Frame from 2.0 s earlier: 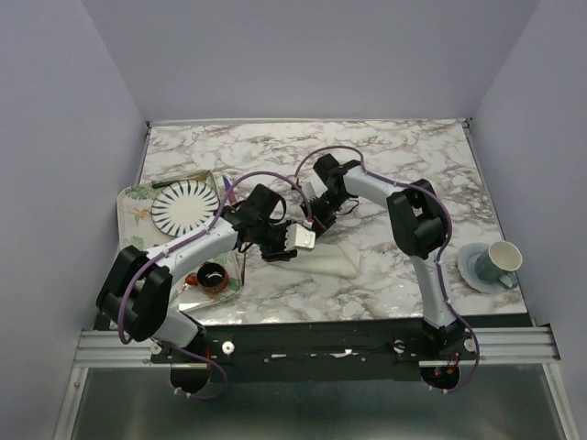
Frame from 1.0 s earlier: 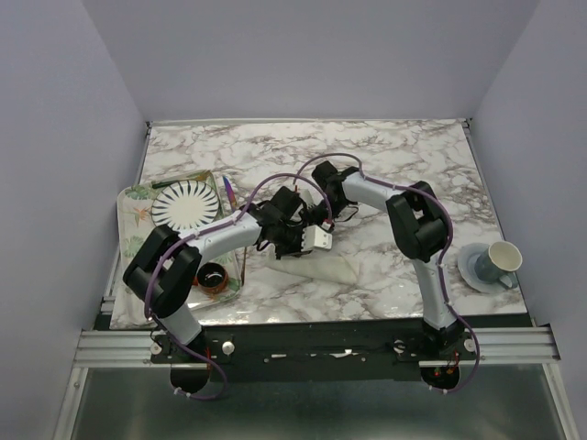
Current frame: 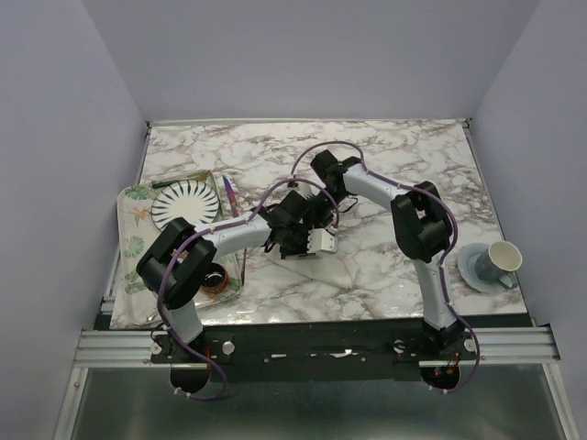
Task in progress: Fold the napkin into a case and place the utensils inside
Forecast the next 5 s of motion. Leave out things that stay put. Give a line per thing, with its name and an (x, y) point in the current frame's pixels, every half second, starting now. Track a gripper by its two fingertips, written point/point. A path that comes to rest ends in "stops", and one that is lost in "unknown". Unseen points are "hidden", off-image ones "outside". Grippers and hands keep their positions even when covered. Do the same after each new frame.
white cloth napkin: (315, 264) (315, 264) (315, 264) (316, 262) (317, 258) (317, 246) (318, 246) (321, 242) (321, 238) stops
robot's left gripper: (302, 255)/(302, 255) (302, 255)/(302, 255) (303, 254)/(303, 254) (297, 236)/(300, 245) (267, 185)/(287, 199) (297, 225)/(297, 225) (315, 225)/(315, 225) (316, 228)/(316, 228) stops
robot's right gripper: (306, 241)/(307, 241) (314, 246)/(321, 243) (317, 256)/(320, 254) (325, 260)/(325, 260) (327, 252)/(327, 252) (327, 240)/(327, 240) (327, 239)/(327, 239) (329, 235)/(329, 235) (329, 219)/(331, 216) (346, 223)/(346, 223) (350, 227)/(350, 227)

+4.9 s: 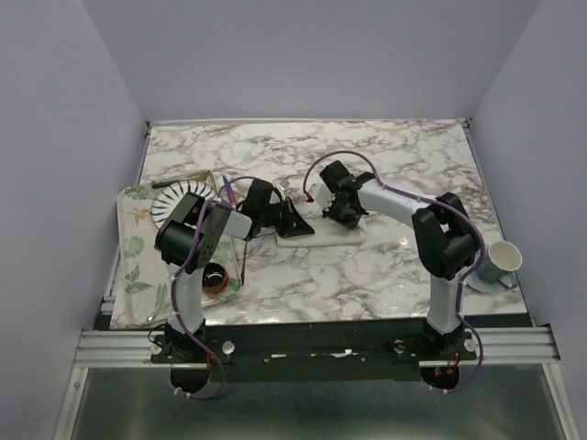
robot's right gripper: (351, 227)/(351, 227) (342, 212)/(343, 212) (345, 230)/(345, 229) (334, 211)/(337, 208) (340, 212)/(341, 212) (336, 233)/(337, 234) (333, 213)/(340, 226) (336, 209)/(342, 224) (337, 220)/(344, 231) (333, 208)/(343, 203) (326, 225)/(334, 216)

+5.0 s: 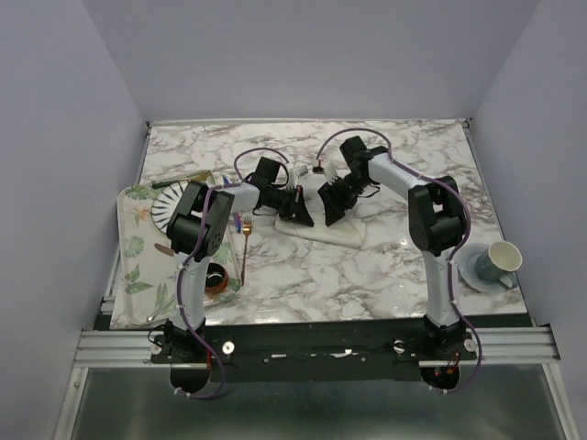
white cloth napkin: (320, 231) (320, 231) (325, 228) (329, 213) (327, 212) (323, 220) (325, 225) (322, 228) (318, 228) (319, 229) (318, 237)
robot's left gripper: (313, 225)/(313, 225) (313, 225)/(313, 225) (298, 209)/(307, 208) (271, 191)/(281, 190) (261, 205)/(273, 204) (256, 206)/(267, 206) (282, 201)/(288, 202) (297, 214)/(297, 214) (293, 222)/(296, 222) (293, 201)/(297, 203) (298, 209)/(301, 210)
robot's right gripper: (326, 225)/(334, 216) (331, 226)/(331, 226) (337, 222)/(337, 222) (347, 200)/(347, 200) (337, 214)/(337, 214) (324, 246)/(333, 220) (336, 221)/(353, 197) (346, 248)/(351, 239) (336, 263)/(343, 254) (350, 246)/(357, 239) (339, 273)/(345, 267)

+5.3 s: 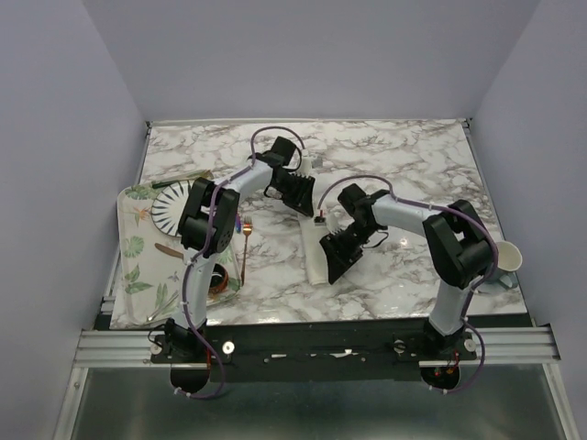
robot's left gripper: (309, 213)/(312, 214) (294, 194)/(303, 195) (325, 255)/(331, 254) (324, 267)/(330, 264) (323, 247)/(332, 249) (244, 165)/(258, 169) (227, 227)/(234, 227) (229, 199)/(240, 199) (229, 204)/(237, 203) (231, 207)/(237, 206) (235, 199)/(241, 199)
robot's right gripper: (330, 281)/(338, 274) (333, 226)/(344, 213) (312, 203)/(321, 203) (306, 214)/(316, 220) (308, 208)/(317, 212) (338, 173)/(355, 156) (358, 212)/(378, 196) (362, 209)/(384, 194) stops

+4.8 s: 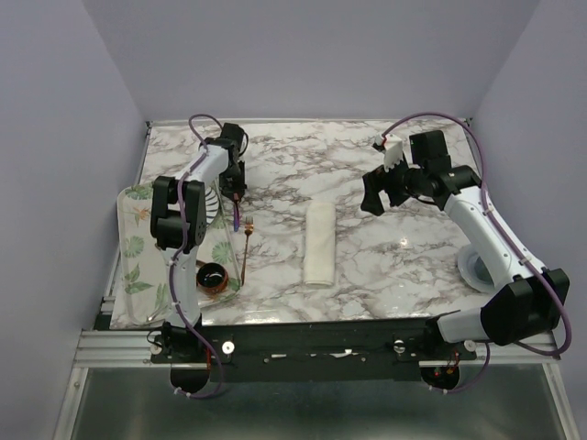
white cloth napkin: (320, 243) (320, 243) (320, 243) (320, 243) (320, 243) (320, 243) (320, 244) (316, 252) (314, 256) stops
iridescent purple knife: (235, 203) (236, 203) (236, 203) (242, 189) (268, 176) (308, 209) (315, 221) (311, 233) (309, 243) stops
robot's left gripper: (236, 200)/(240, 199) (230, 205)/(241, 205) (233, 205)/(240, 205) (239, 198)/(239, 198) (271, 167)/(271, 167) (312, 203)/(312, 203) (316, 219)/(316, 219) (312, 234)/(312, 234) (309, 248)/(309, 248) (302, 247)/(310, 246) (308, 218)/(314, 217)
robot's right gripper: (363, 206)/(384, 191) (363, 207)/(384, 192) (363, 207)/(384, 192) (363, 207)/(384, 192) (363, 207)/(385, 192) (376, 218)/(400, 205) (382, 225)/(406, 211) (382, 229)/(406, 215) (383, 233)/(406, 219) (383, 236)/(407, 222) (372, 239)/(393, 228)

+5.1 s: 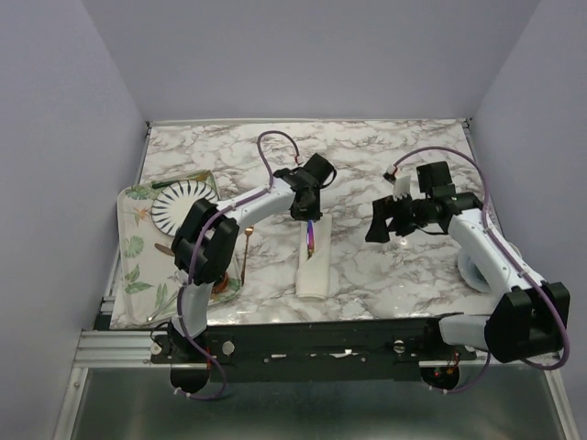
copper fork: (246, 249) (246, 249) (246, 249) (246, 249) (246, 249) (246, 249) (246, 249) (246, 249) (258, 241) (284, 223) (310, 205)
robot's left gripper: (308, 220)/(313, 220) (306, 223)/(313, 223) (307, 223)/(312, 224) (309, 223)/(311, 223) (309, 226)/(310, 226) (306, 230)/(310, 230) (300, 228)/(312, 229) (235, 228)/(247, 229) (239, 234)/(249, 234) (250, 241)/(250, 241) (310, 185)/(310, 185)
robot's right gripper: (367, 237)/(387, 229) (345, 217)/(359, 221) (330, 218)/(341, 223) (325, 220)/(333, 224) stops

